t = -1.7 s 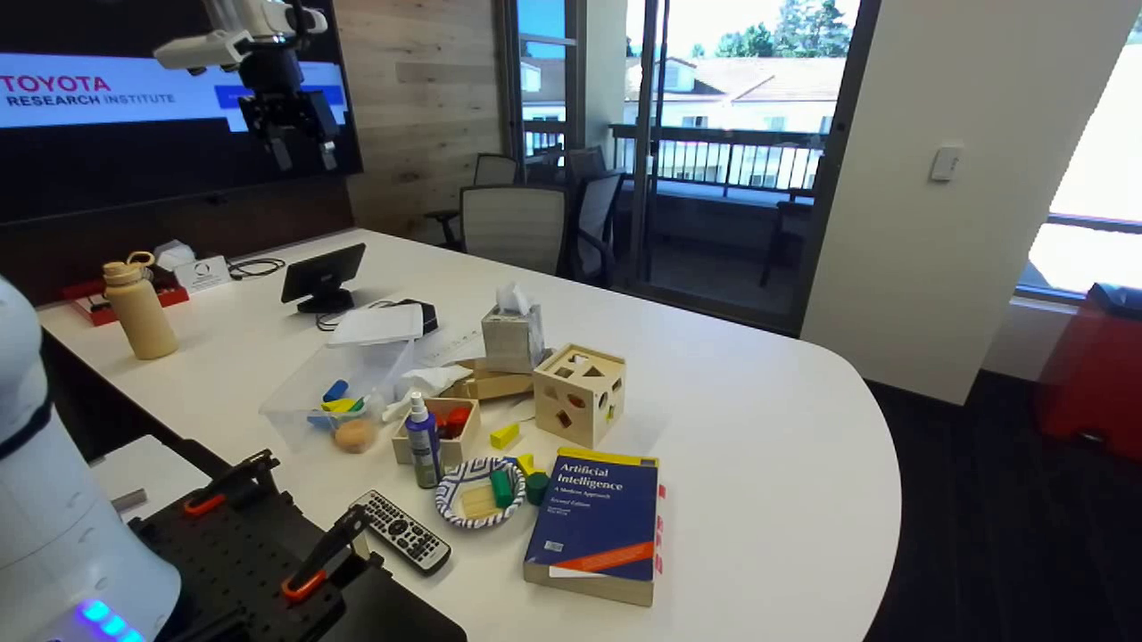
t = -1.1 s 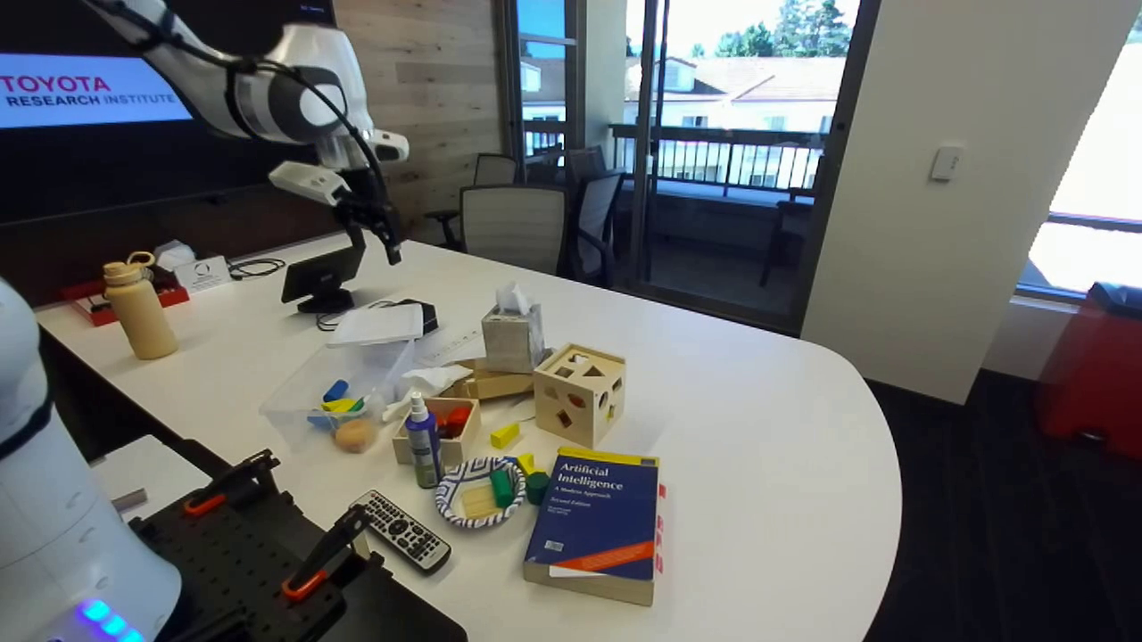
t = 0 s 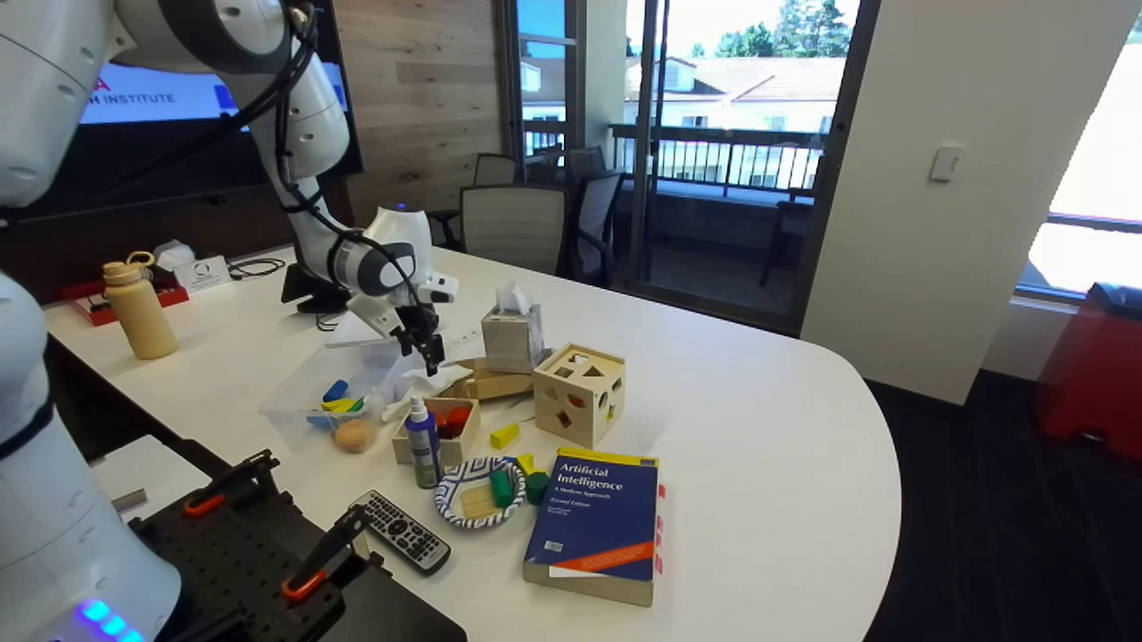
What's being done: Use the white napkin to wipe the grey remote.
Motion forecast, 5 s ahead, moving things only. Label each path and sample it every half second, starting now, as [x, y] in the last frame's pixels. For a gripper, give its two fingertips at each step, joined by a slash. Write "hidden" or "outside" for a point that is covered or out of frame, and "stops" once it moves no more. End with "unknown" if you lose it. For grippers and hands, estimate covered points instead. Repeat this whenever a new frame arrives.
white napkin: [425, 387] [425, 387] [426, 389] [429, 378] [429, 370] [400, 383] [351, 421] [362, 451] [372, 481] [368, 501] [363, 511]
gripper: [433, 372]/[409, 354] [444, 390]/[423, 374] [440, 394]/[431, 387] [443, 386]/[442, 385] [446, 360]/[445, 359] [405, 371]/[405, 370] [341, 408]/[341, 406] [337, 446]/[338, 444] [353, 472]/[354, 470] [365, 496]/[366, 494] [361, 513]/[362, 511]

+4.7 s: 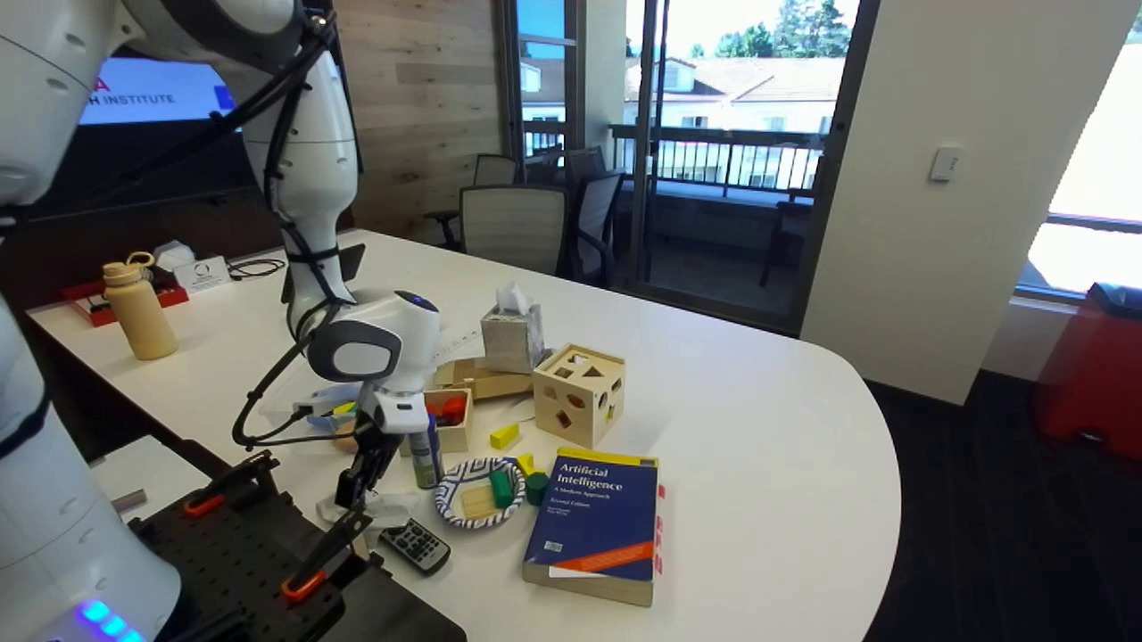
white napkin: [362, 510] [365, 512] [380, 523] [380, 513] [380, 504] [394, 515] [413, 523] [430, 528] [431, 510] [431, 491] [432, 484]
grey remote: [400, 531] [403, 537] [418, 546] [420, 542] stops
gripper: [360, 508]/[361, 506] [365, 514]/[366, 513] [382, 521]/[384, 519] [390, 487]/[392, 486] [388, 484]/[390, 482] [394, 510]/[396, 508] [414, 520]/[415, 518] [440, 524]/[442, 522] [449, 532]/[450, 530] [445, 484]/[446, 482] [431, 455]/[432, 454]

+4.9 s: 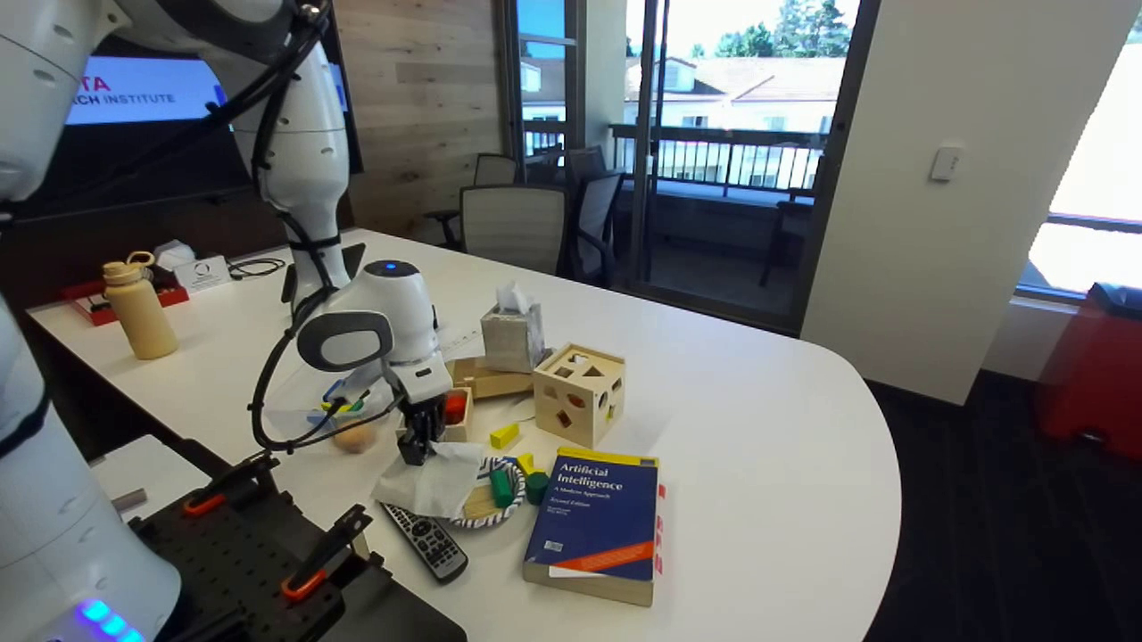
white napkin: [432, 478] [431, 500] [433, 520] [437, 533] [426, 531] [418, 509] [416, 496] [434, 487] [463, 446] [457, 340] [434, 270]
gripper: [434, 458]/[435, 456] [432, 477]/[433, 475] [441, 521]/[443, 519] [451, 534]/[452, 532] [434, 523]/[436, 521] [420, 495]/[421, 493] [412, 483]/[414, 481] [430, 492]/[432, 490] [462, 432]/[463, 430] [458, 325]/[458, 323] [418, 247]/[417, 246]

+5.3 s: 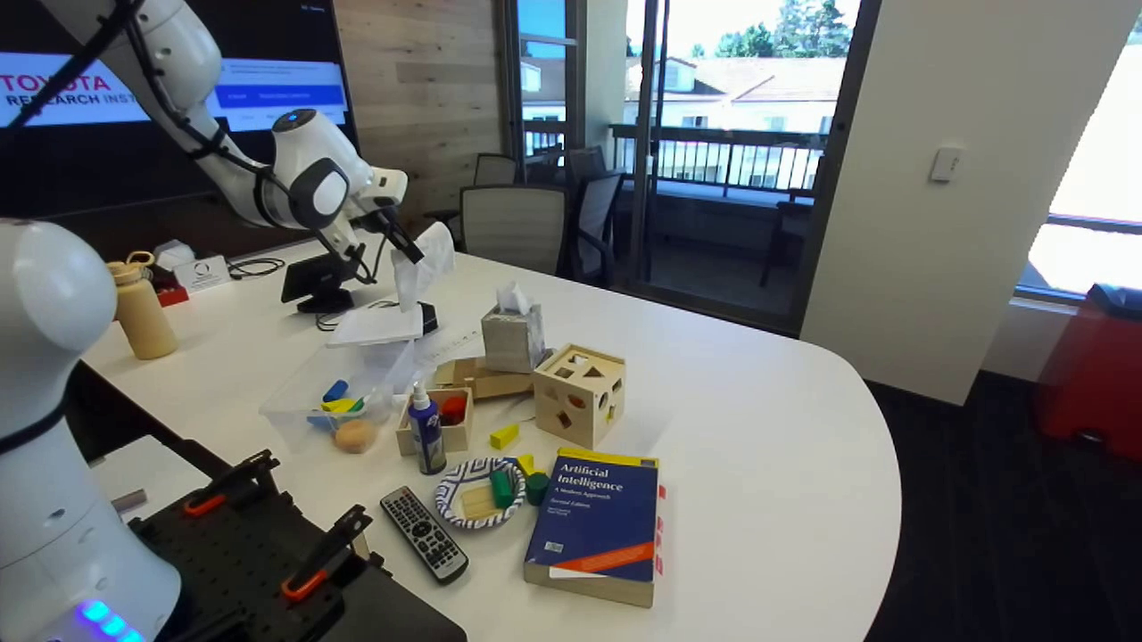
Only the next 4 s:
white napkin: [423, 266] [435, 329] [435, 360] [431, 370] stops
gripper: [417, 255]/[416, 254] [439, 309]/[438, 308] [434, 347]/[433, 346] [426, 361]/[425, 360] [423, 371]/[422, 370] [432, 367]/[423, 356] [442, 358]/[427, 337] [428, 327]/[411, 307] [412, 303]/[393, 285]

